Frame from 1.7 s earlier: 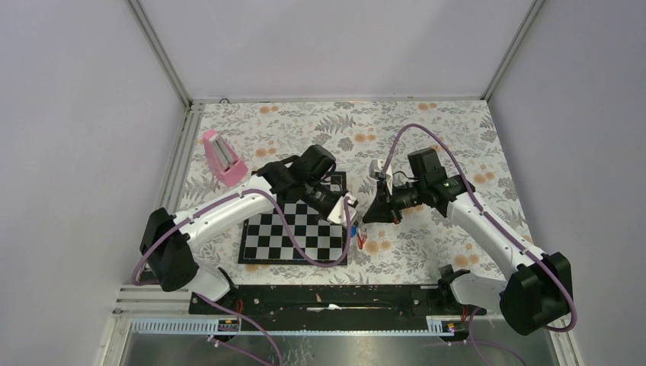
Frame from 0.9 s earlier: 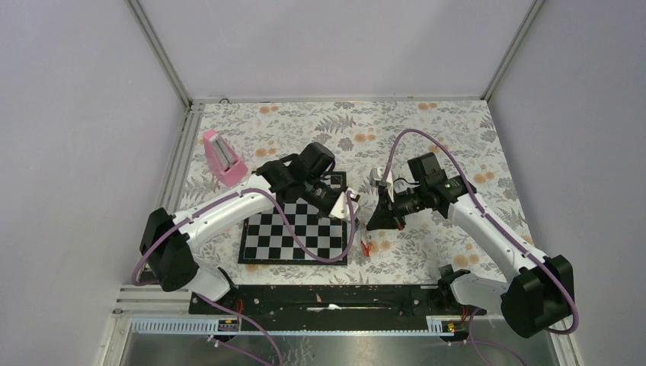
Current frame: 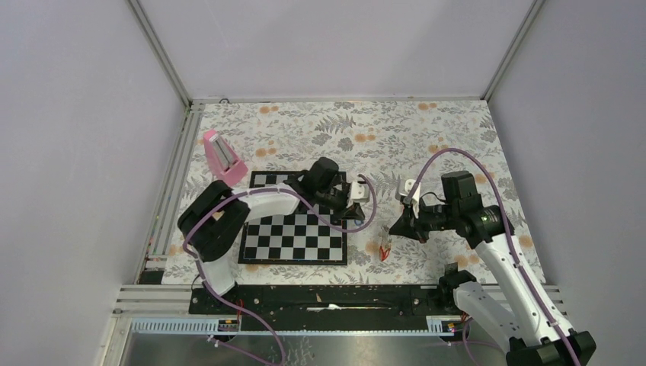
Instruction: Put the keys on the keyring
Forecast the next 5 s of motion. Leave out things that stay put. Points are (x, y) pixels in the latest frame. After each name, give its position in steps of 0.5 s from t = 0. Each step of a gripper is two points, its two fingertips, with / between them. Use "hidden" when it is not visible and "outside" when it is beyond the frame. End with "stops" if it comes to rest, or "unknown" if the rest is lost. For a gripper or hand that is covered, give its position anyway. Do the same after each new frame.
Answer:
keyring with red-tagged key: (385, 247) (386, 248) (387, 248) (389, 249) (388, 248) (388, 248) (388, 248) (387, 248) (384, 248) (370, 245) (367, 246)
blue-tagged key: (358, 221) (358, 234) (357, 238) (354, 239) (353, 242) (352, 244) (353, 244) (355, 241) (357, 232) (358, 220) (355, 225)
robot's left gripper: (365, 219)/(365, 219) (364, 227)/(364, 227) (364, 230)/(364, 230) (362, 231)/(362, 233) (359, 234)/(359, 236) (358, 235)/(358, 237) (357, 236)/(357, 240) (358, 237)/(358, 237) (359, 224)/(359, 224) (361, 214)/(361, 214) (360, 224)/(360, 224)
robot's right gripper: (390, 231)/(390, 231) (394, 233)/(394, 233) (394, 233)/(394, 233) (394, 234)/(394, 234) (394, 233)/(394, 233) (394, 232)/(394, 232) (394, 233)/(394, 233) (394, 233)/(394, 233) (392, 234)/(392, 234) (374, 229)/(374, 229) (365, 231)/(365, 231)

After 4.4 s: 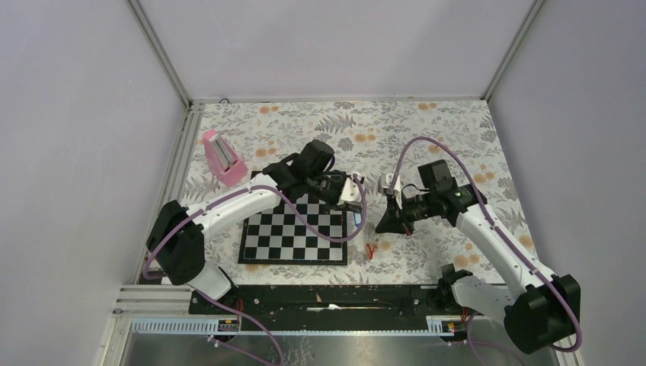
blue-tagged key: (358, 219) (356, 224) (353, 229) (351, 233) (352, 233) (353, 233) (354, 233) (355, 235) (356, 237) (357, 240) (358, 243)
robot's left gripper: (361, 212)/(361, 212) (360, 223)/(360, 223) (359, 226)/(359, 226) (359, 228)/(359, 228) (358, 229)/(358, 229) (358, 230)/(358, 230) (358, 230)/(358, 230) (358, 232)/(358, 232) (357, 234)/(357, 234) (356, 238)/(356, 238) (356, 241)/(356, 241)
robot's right gripper: (376, 230)/(376, 230) (365, 231)/(365, 231) (363, 232)/(363, 232) (363, 232)/(363, 232) (362, 233)/(362, 233) (362, 233)/(362, 233) (362, 233)/(362, 233) (362, 233)/(362, 233) stops

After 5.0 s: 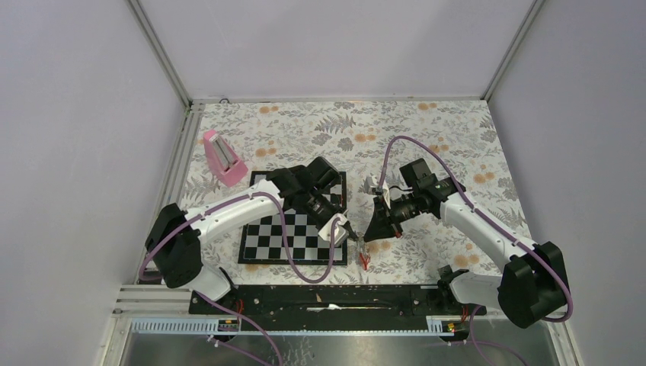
keyring with red-tagged key: (363, 255) (363, 255) (362, 256) (362, 252) (364, 243) (369, 239) (376, 242) (380, 247) (373, 238) (371, 232) (370, 232)
blue-tagged key: (358, 244) (358, 245) (358, 247) (356, 241) (353, 224) (355, 217) (361, 218) (367, 215) stops
robot's left gripper: (356, 241)/(356, 241) (354, 244)/(354, 244) (354, 245)/(354, 245) (356, 243)/(356, 243) (354, 224)/(354, 224) (360, 213)/(360, 213) (365, 214)/(365, 215) (356, 207)/(360, 216) (372, 199)/(368, 217) (371, 211)/(369, 224) (373, 214)/(372, 218)
robot's right gripper: (364, 238)/(364, 238) (363, 239)/(363, 239) (361, 237)/(361, 237) (361, 234)/(361, 234) (362, 222)/(362, 222) (366, 213)/(366, 213) (378, 225)/(378, 225) (381, 229)/(381, 229) (375, 216)/(375, 216) (373, 212)/(373, 212) (373, 210)/(373, 210)

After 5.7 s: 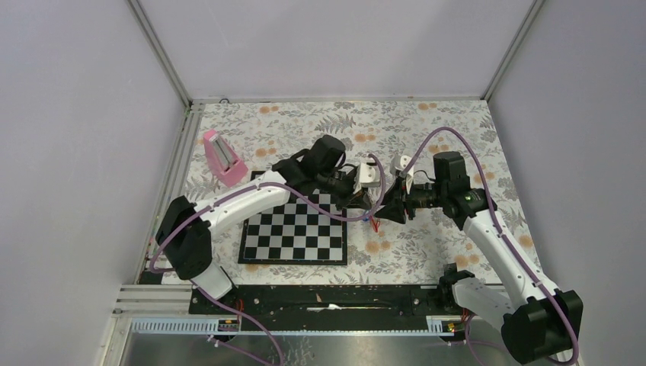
keyring with red-tagged key: (374, 221) (372, 227) (369, 232) (370, 232) (372, 232) (378, 233) (386, 240) (394, 248) (392, 247) (391, 245) (385, 243)
robot's left gripper: (371, 208)/(371, 208) (363, 217)/(363, 217) (365, 219)/(365, 219) (366, 219)/(366, 219) (367, 217)/(367, 220) (355, 182)/(358, 203) (366, 194)/(369, 206) (366, 202)/(368, 210) (368, 208)/(369, 211) stops
robot's right gripper: (375, 214)/(376, 203) (372, 217)/(373, 205) (369, 218)/(369, 209) (368, 217)/(368, 211) (368, 216)/(368, 216) (383, 213)/(383, 213) (395, 228)/(395, 228) stops

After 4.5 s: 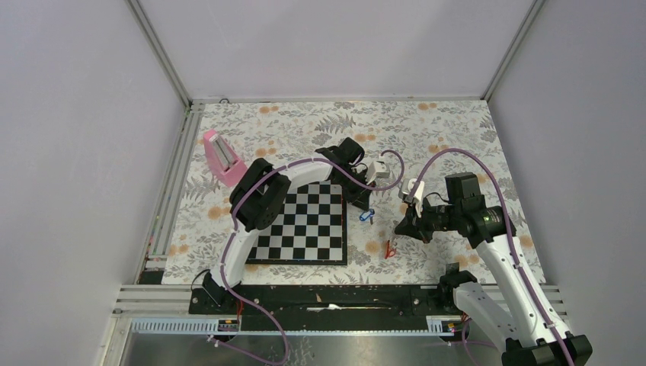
keyring with red-tagged key: (391, 245) (385, 243) (379, 239) (373, 229) (370, 225) (369, 224) (368, 224) (367, 223) (368, 218) (376, 213) (370, 215)
robot's left gripper: (368, 210)/(368, 210) (366, 209)/(366, 209) (363, 200)/(363, 200) (369, 202)/(369, 202) (366, 203)/(366, 203) (366, 206)/(366, 206) (366, 208)/(366, 208) (365, 209)/(365, 209) (366, 208)/(366, 208) (367, 205)/(367, 215) (356, 192)/(357, 206)
robot's right gripper: (395, 230)/(395, 230) (393, 230)/(393, 230) (380, 220)/(380, 220) (374, 210)/(374, 210) (372, 205)/(372, 205) (370, 204)/(370, 204) (370, 204)/(370, 204) (370, 204)/(370, 204) (370, 198)/(370, 198) stops

